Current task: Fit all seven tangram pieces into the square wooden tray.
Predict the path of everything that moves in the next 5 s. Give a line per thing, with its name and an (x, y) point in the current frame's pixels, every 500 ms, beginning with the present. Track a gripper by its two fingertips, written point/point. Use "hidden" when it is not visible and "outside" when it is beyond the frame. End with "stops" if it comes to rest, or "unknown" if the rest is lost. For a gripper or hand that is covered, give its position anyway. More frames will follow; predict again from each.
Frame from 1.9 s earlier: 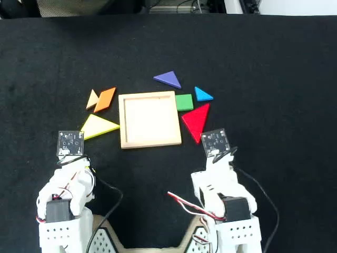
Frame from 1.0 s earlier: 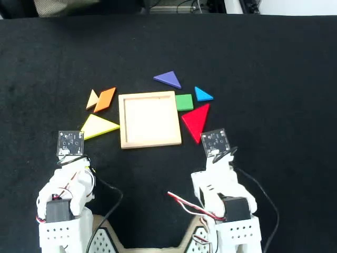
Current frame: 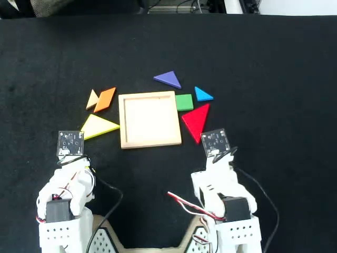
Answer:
right gripper: (206, 168)/(213, 166) (206, 168)/(213, 166) (206, 168)/(213, 166) (206, 168)/(213, 166) (206, 168)/(213, 166) (206, 168)/(213, 166) (206, 168)/(213, 166) (206, 168)/(213, 166) (206, 168)/(213, 166) (206, 168)/(213, 166) (200, 161)/(211, 159)

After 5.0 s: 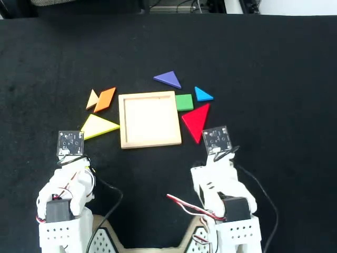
left gripper: (79, 164)/(84, 164) (79, 164)/(84, 164) (79, 164)/(84, 164) (78, 153)/(84, 153) (78, 137)/(84, 137) (77, 121)/(83, 121) (75, 121)/(81, 121) (75, 124)/(82, 124) (76, 127)/(82, 127) (77, 130)/(83, 130) (77, 133)/(83, 132)
right gripper: (200, 161)/(211, 159) (200, 155)/(212, 153) (227, 139)/(239, 139) (230, 139)/(242, 140) (229, 126)/(242, 127) (229, 112)/(241, 113) (216, 120)/(229, 119) (214, 122)/(227, 121) (210, 114)/(223, 112) (206, 105)/(219, 104) (203, 100)/(216, 98)

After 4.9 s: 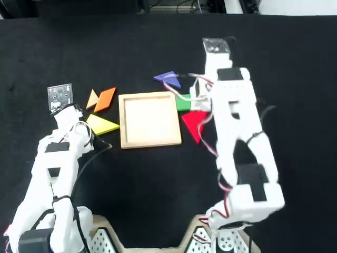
large red triangle: (196, 121) (197, 122) (199, 123) (200, 124) (200, 124) (200, 125) (200, 125) (199, 125) (196, 128) (194, 130) (193, 130)
right gripper: (202, 98)/(216, 97) (205, 105)/(218, 102) (212, 114)/(224, 108) (223, 117)/(232, 107) (208, 125)/(213, 113) (203, 129)/(207, 117) (203, 131)/(207, 119) (202, 132)/(206, 121) (202, 133)/(204, 123) (201, 133)/(203, 125) (200, 134)/(201, 128)

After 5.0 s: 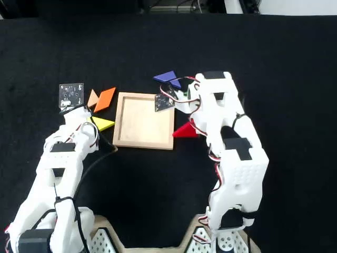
large red triangle: (193, 130) (193, 129) (187, 131) (166, 109) (146, 95) (134, 110) (132, 114) (135, 117) (142, 119) (143, 120) (136, 121)
right gripper: (200, 134)/(201, 128) (200, 132)/(201, 126) (194, 134)/(195, 128) (168, 112)/(172, 109) (144, 97)/(150, 98) (131, 111)/(137, 112) (129, 114)/(136, 114) (128, 112)/(140, 111) (142, 112)/(152, 111) (151, 116)/(157, 114) (145, 122)/(152, 120)

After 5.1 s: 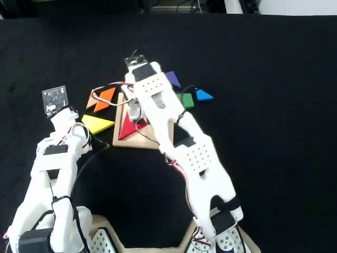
large red triangle: (132, 122) (128, 120) (131, 122) (131, 122) (125, 117) (125, 116) (125, 116) (138, 125) stops
square wooden tray: (145, 121) (143, 121) (143, 121) (143, 121) (142, 119) (142, 119) (142, 120) (155, 126) stops
left gripper: (76, 135)/(82, 133) (76, 135)/(82, 133) (76, 135)/(82, 133) (76, 135)/(82, 133) (76, 135)/(82, 133) (76, 135)/(82, 133) (76, 135)/(82, 133) (77, 135)/(82, 133) (77, 133)/(83, 132) (78, 131)/(84, 132) (89, 137)/(94, 136)
right gripper: (141, 124)/(147, 122) (137, 119)/(144, 117) (155, 114)/(162, 112) (152, 132)/(158, 129) (140, 126)/(146, 123) (145, 127)/(150, 124) (156, 138)/(161, 134) (178, 136)/(183, 133) (181, 118)/(187, 115) (197, 112)/(204, 110) (212, 112)/(218, 111)

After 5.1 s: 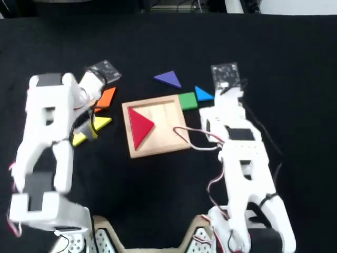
large yellow triangle: (90, 125) (89, 125) (89, 124) (88, 124) (87, 127) (86, 130) (96, 132) (121, 133) (147, 133) (162, 135) (160, 139)
left gripper: (91, 139)/(96, 137) (90, 138)/(95, 136) (89, 136)/(94, 134) (87, 136)/(92, 134) (85, 140)/(90, 138) (83, 144)/(87, 142) (92, 146)/(97, 144) (120, 145)/(125, 143) (147, 143)/(153, 142) (163, 143)/(169, 141) (161, 143)/(169, 140)
right gripper: (215, 112)/(221, 111) (213, 112)/(219, 111) (210, 113)/(217, 112) (209, 113)/(215, 112) (209, 114)/(215, 112) (209, 114)/(215, 113) (213, 114)/(219, 113) (223, 113)/(229, 114) (233, 113)/(240, 114) (240, 113)/(246, 114) (240, 113)/(246, 114)

